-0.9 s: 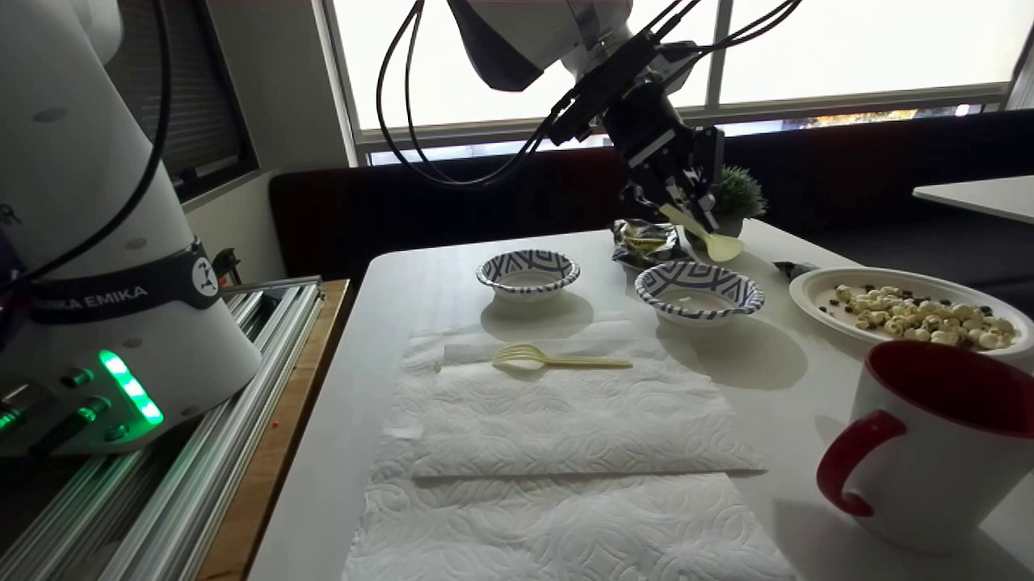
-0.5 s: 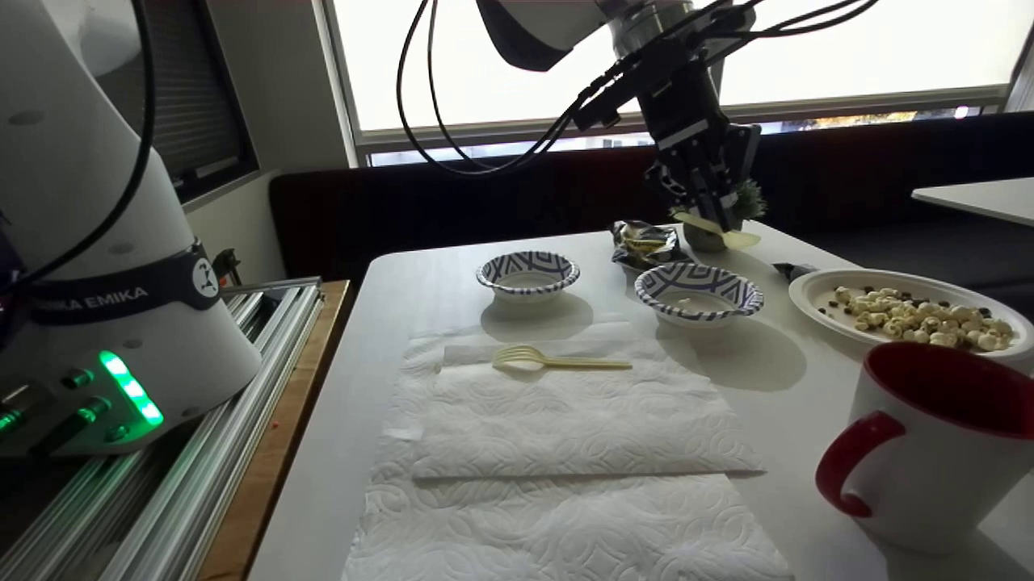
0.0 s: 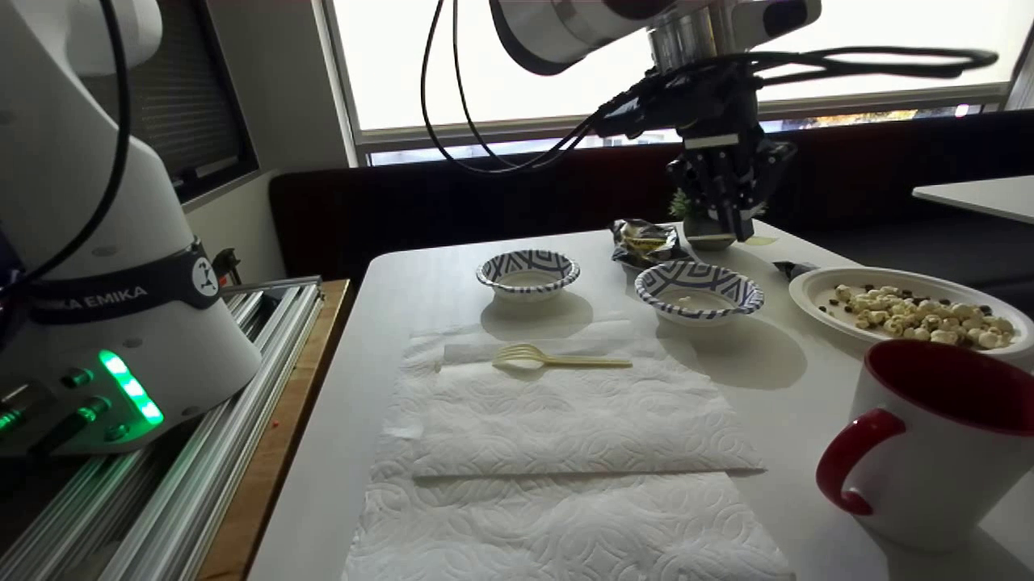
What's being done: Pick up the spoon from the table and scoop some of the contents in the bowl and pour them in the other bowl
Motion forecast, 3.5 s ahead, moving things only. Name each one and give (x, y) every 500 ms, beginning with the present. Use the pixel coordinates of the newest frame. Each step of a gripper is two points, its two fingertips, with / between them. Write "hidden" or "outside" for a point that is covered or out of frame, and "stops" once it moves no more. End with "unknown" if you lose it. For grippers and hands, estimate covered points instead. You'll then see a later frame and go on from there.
pale yellow plastic spoon: (735, 239) (664, 266) (674, 267) (666, 304) (644, 320) (640, 362) (637, 407) (637, 407)
gripper: (743, 237)/(732, 237) (663, 269)/(655, 266) (686, 265)/(678, 260) (675, 307)/(668, 299) (651, 325)/(643, 316) (649, 365)/(641, 355) (679, 355)/(644, 321) (718, 220)/(680, 180)

